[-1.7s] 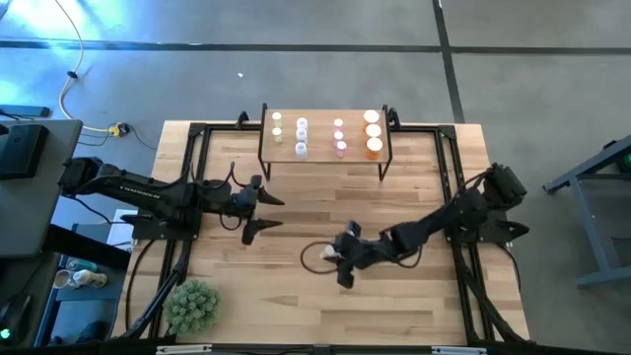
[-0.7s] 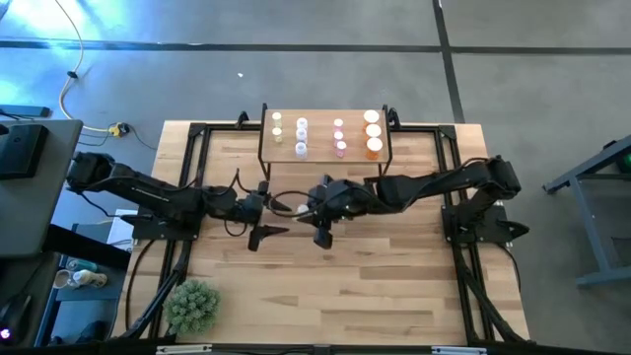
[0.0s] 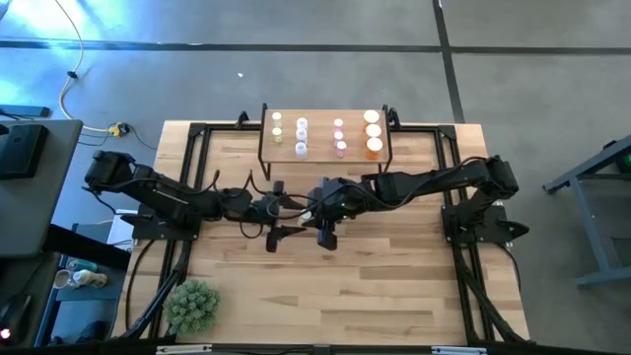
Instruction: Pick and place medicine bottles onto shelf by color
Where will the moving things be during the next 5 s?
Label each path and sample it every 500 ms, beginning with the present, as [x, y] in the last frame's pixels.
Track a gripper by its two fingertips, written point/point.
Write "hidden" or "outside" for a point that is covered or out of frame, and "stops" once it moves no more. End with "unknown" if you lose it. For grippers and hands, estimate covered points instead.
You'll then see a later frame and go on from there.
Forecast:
small yellow bottle with white cap: [306, 217] [306, 217] [307, 216] [308, 216] [308, 216] [307, 216] [305, 212] [296, 202] [287, 186] [280, 172] [274, 161]
robot's left gripper: [308, 210]/[307, 228] [312, 211]/[309, 230] [310, 213]/[309, 229] [310, 215]/[309, 226] [310, 217]/[310, 224] [310, 217]/[310, 224] [309, 214]/[309, 220] [299, 205]/[299, 211] [289, 188]/[290, 193] [284, 173]/[286, 179] [280, 165]/[282, 170]
robot's right gripper: [303, 223]/[303, 217] [306, 223]/[307, 217] [305, 223]/[306, 217] [306, 223]/[307, 217] [307, 223]/[307, 217] [307, 224]/[307, 217] [316, 225]/[318, 212] [314, 212]/[317, 199] [295, 169]/[297, 155] [285, 130]/[287, 115] [282, 126]/[284, 111]

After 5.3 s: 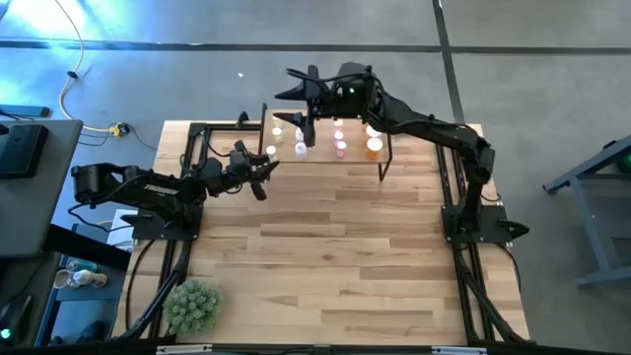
small yellow bottle with white cap: [271, 155] [271, 154] [272, 154] [272, 153] [272, 153] [272, 153] [272, 153] [272, 152] [275, 142] [278, 134] [275, 141]
robot's left gripper: [277, 157]/[279, 162] [276, 155]/[279, 160] [276, 155]/[279, 160] [276, 155]/[279, 161] [276, 154]/[279, 159] [276, 154]/[278, 159] [276, 154]/[278, 159] [275, 152]/[279, 162] [272, 147]/[279, 159] [267, 144]/[274, 157] [257, 140]/[264, 153]
robot's right gripper: [276, 114]/[278, 99] [265, 137]/[265, 124] [268, 151]/[268, 138] [268, 155]/[269, 143] [269, 156]/[270, 144] [269, 154]/[270, 148] [269, 154]/[270, 148] [270, 153]/[270, 147] [273, 145]/[274, 138] [275, 135]/[276, 128] [271, 146]/[273, 139]

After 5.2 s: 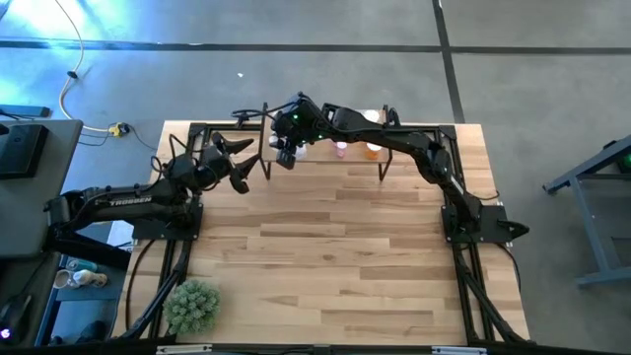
robot's left gripper: [254, 141]/[261, 154] [253, 141]/[259, 154] [252, 141]/[259, 154] [252, 141]/[259, 154] [252, 141]/[259, 154] [254, 143]/[260, 156] [250, 146]/[256, 160] [247, 147]/[252, 161] [253, 159]/[257, 174] [253, 169]/[256, 183] [249, 176]/[250, 190]
robot's right gripper: [272, 144]/[274, 138] [271, 153]/[273, 147] [273, 150]/[275, 143] [275, 151]/[278, 142] [274, 148]/[277, 138] [283, 142]/[285, 131] [307, 148]/[308, 138] [333, 147]/[335, 136] [366, 159]/[369, 149] [387, 172]/[390, 162] [396, 181]/[398, 171]

